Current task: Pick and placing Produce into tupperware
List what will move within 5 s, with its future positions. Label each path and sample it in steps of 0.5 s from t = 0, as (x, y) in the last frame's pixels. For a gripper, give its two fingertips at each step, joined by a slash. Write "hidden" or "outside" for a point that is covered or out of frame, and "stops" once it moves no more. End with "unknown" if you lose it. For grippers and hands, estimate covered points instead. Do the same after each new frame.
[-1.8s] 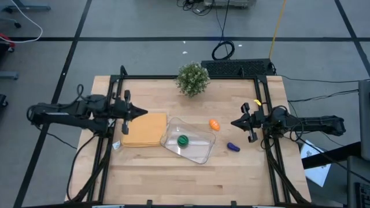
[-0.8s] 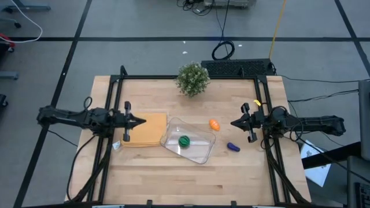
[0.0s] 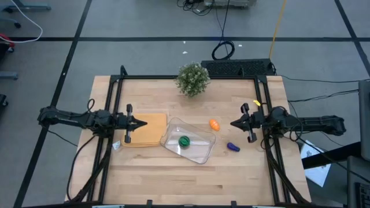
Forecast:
robot's right gripper: (231, 124)/(231, 124) (229, 125)/(229, 125) (230, 125)/(230, 125) (230, 122)/(230, 122) (224, 123)/(224, 122) (223, 129)/(222, 125) (225, 142)/(223, 134) (226, 145)/(225, 137) (232, 144)/(234, 136) stops

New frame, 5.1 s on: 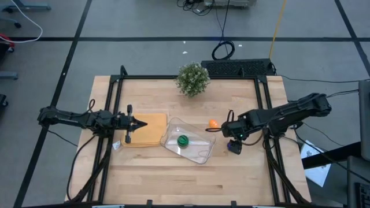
purple toy eggplant: (233, 147) (233, 147) (233, 147) hidden hidden hidden hidden hidden (230, 142) (229, 140) (225, 137)
robot's right gripper: (232, 146)/(234, 138) (231, 144)/(232, 136) (231, 147)/(233, 138) (231, 150)/(233, 142) (230, 151)/(233, 144) (231, 151)/(234, 144) (231, 150)/(233, 145) (230, 148)/(231, 145) (230, 147)/(230, 143) (229, 144)/(230, 140) (226, 141)/(227, 136)

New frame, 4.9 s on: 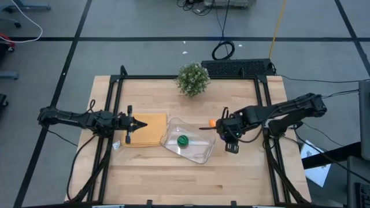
purple toy eggplant: (225, 137) (225, 133) (224, 126) (230, 116) (244, 112) (251, 112) (250, 117) (250, 123) (243, 127) stops
robot's right gripper: (226, 142)/(227, 137) (226, 139)/(226, 135) (223, 131)/(223, 125) (229, 120)/(229, 114) (243, 117)/(242, 111) (249, 115)/(248, 109) (248, 123)/(247, 118) (246, 127)/(244, 122) (241, 131)/(239, 126) stops

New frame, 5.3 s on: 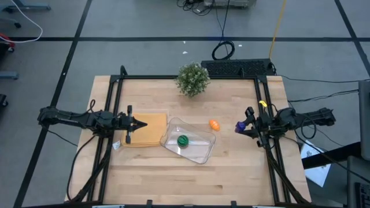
purple toy eggplant: (240, 127) (235, 125) (228, 121) (217, 121) (204, 121) (197, 117) (193, 121) (194, 122) (194, 123) (194, 128) (193, 135)
robot's right gripper: (239, 131)/(237, 126) (234, 130)/(232, 124) (227, 126)/(226, 121) (217, 125)/(215, 120) (203, 125)/(201, 120) (197, 122)/(195, 117) (194, 125)/(193, 121) (194, 125)/(195, 121) (196, 129)/(197, 125) (193, 132)/(195, 129) (193, 140)/(194, 136)

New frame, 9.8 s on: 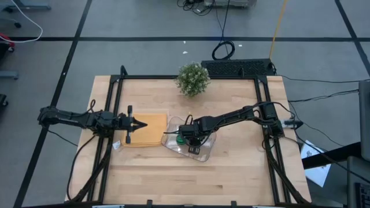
robot's right gripper: (193, 144)/(194, 139) (193, 145)/(194, 139) (193, 145)/(194, 138) (192, 144)/(193, 137) (191, 143)/(192, 136) (191, 141)/(192, 135) (192, 140)/(193, 135) (192, 141)/(192, 141) (192, 137)/(192, 137) (193, 134)/(193, 134) (205, 132)/(205, 132)

